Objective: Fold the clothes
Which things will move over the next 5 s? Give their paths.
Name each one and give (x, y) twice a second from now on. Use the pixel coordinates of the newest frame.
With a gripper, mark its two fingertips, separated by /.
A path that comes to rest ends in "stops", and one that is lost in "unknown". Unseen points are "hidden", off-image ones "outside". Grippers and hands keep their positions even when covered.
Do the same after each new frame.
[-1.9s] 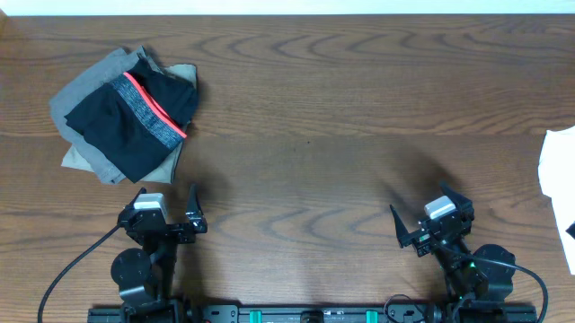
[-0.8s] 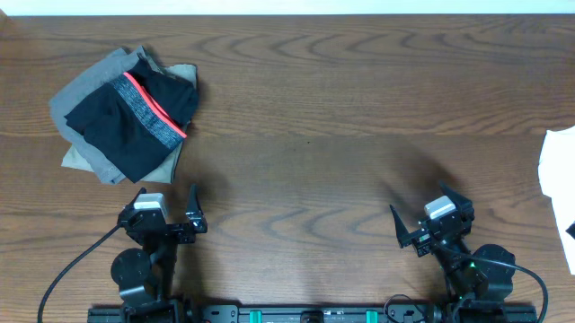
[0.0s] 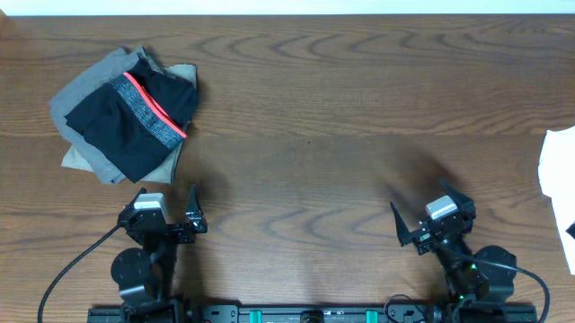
black polo shirt: (571, 231) (571, 231) (571, 231) (571, 231) (571, 231) (571, 231) (571, 231) (572, 197) hidden (559, 182) (562, 179)
robot's left gripper: (149, 189)/(196, 187) (157, 188)/(201, 185) (146, 156)/(190, 147) (155, 130)/(196, 123) (158, 134)/(198, 126) (161, 138)/(200, 129) stops
robot's right gripper: (393, 202)/(438, 181) (391, 195)/(440, 168) (388, 147)/(429, 128) (400, 96)/(440, 91) (551, 149)/(573, 175) outside outside outside (527, 67)/(529, 69) (536, 111)/(549, 125) (554, 163)/(568, 184)

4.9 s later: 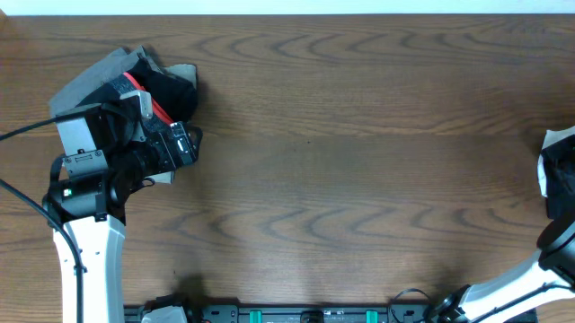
black polo shirt: (562, 179) (562, 179) (540, 175) (486, 170) (431, 170) (426, 170) stops
robot's left gripper: (162, 140)/(201, 131) (162, 140)/(201, 131) (162, 140)/(201, 131) (161, 141)/(200, 131) (161, 140)/(200, 131) (201, 141)/(241, 143) (245, 139)/(277, 148) (248, 155)/(268, 161) (262, 168)/(263, 169) (216, 172)/(217, 172) (221, 154)/(241, 156)
robot's right gripper: (555, 159)/(570, 181) (563, 174)/(563, 175) outside (374, 63)/(374, 63) (251, 143)/(263, 136) (364, 81)/(389, 84) (447, 102)/(470, 117) (445, 102)/(470, 118) (444, 103)/(469, 119) (456, 122)/(484, 140) (487, 146)/(487, 146)

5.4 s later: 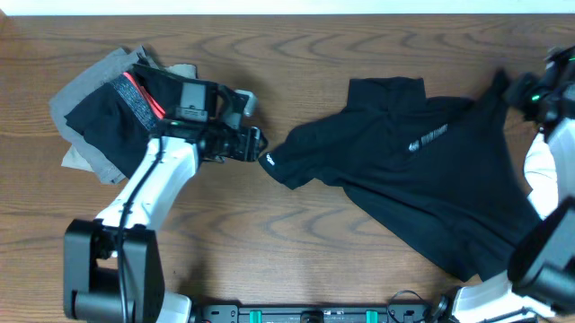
black polo shirt: (431, 170) (440, 167) (444, 165) (420, 166) (391, 170) (368, 176) (368, 176) (344, 170) (320, 164) (310, 161) (314, 154)
robot's left gripper: (250, 139)/(270, 145) (273, 147)/(295, 155) (275, 138)/(298, 144) (263, 150)/(263, 150) (208, 159)/(209, 159) (195, 161)/(207, 157) (252, 117)/(262, 120) (287, 133)/(288, 133) (226, 124)/(227, 124) (210, 126)/(211, 126) (210, 125)/(211, 125)
robot's right gripper: (521, 81)/(521, 81) (537, 62)/(537, 62) (528, 65)/(528, 65) (526, 66)/(526, 66) (487, 31)/(488, 31) (442, 61)/(461, 71) (446, 93)/(465, 104) (436, 103)/(452, 114) (435, 114)/(451, 126) (440, 163)/(469, 178) (461, 162)/(461, 162)

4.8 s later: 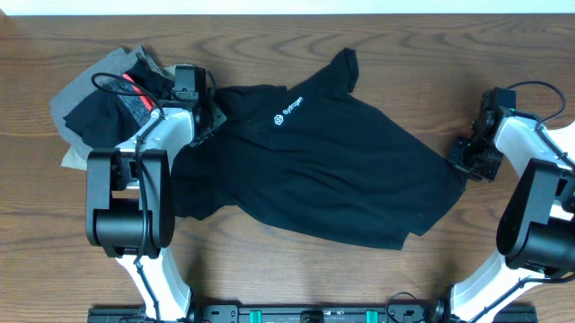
black polo shirt: (310, 161) (320, 144) (323, 127) (323, 127) (336, 131) (349, 135) (356, 141) (354, 144) (356, 151) (359, 159) (359, 159)
robot's left gripper: (210, 126)/(211, 126) (212, 123)/(215, 121) (224, 118)/(237, 110) (227, 118)/(243, 110) (226, 127)/(245, 118) (227, 166)/(248, 158) (252, 199)/(279, 195) (251, 237)/(271, 232) (256, 248)/(257, 248) (249, 244)/(250, 244) (249, 244)/(250, 244)
robot's right gripper: (456, 171)/(461, 173) (498, 85)/(498, 85) (483, 67)/(520, 84) (438, 143)/(458, 157) (436, 166)/(436, 166) (489, 152)/(489, 152) (495, 161)/(495, 161) (495, 160)/(495, 160) (500, 167)/(500, 167) (481, 179)/(484, 181) (472, 207)/(482, 214)

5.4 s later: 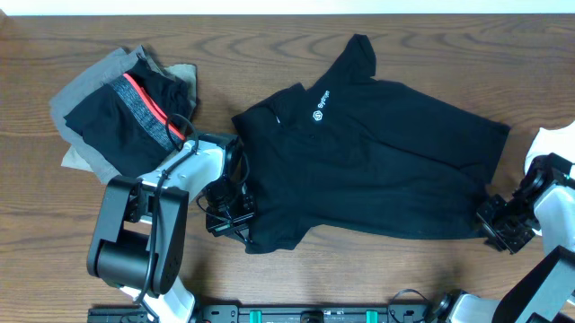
black polo shirt: (359, 159) (359, 159) (361, 152) (367, 141) (359, 154) (347, 172) stops
robot's left gripper: (250, 243)/(251, 243) (251, 240)/(252, 240) (254, 219)/(255, 218) (222, 137)/(223, 137) (211, 144)/(212, 143) (239, 133)/(240, 133) stops
robot's right gripper: (476, 231)/(487, 242) (475, 229)/(486, 243) (488, 210)/(488, 210) (538, 163)/(538, 163) (526, 160)/(526, 160) (472, 149)/(474, 151) (460, 152)/(468, 159) (441, 156)/(453, 165) (449, 160)/(450, 161) (457, 144)/(460, 146) (443, 157)/(455, 165)

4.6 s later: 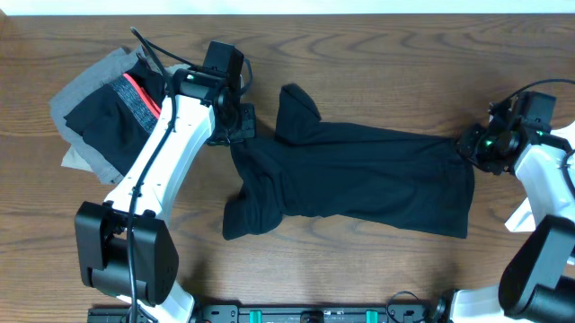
robot's left gripper: (240, 135)/(241, 135) (240, 135)/(241, 135) (240, 135)/(241, 135) (240, 135)/(241, 135) (240, 134)/(241, 134) (240, 134)/(241, 134) (240, 137)/(247, 137) (279, 164)/(292, 170) (285, 170)/(295, 182) (276, 160)/(286, 172) (284, 128)/(302, 149)
robot's right gripper: (452, 144)/(465, 152) (446, 159)/(452, 163) (450, 149)/(450, 149) (437, 152)/(450, 159) (440, 157)/(445, 160) (447, 143)/(447, 143) (464, 134)/(464, 134) stops

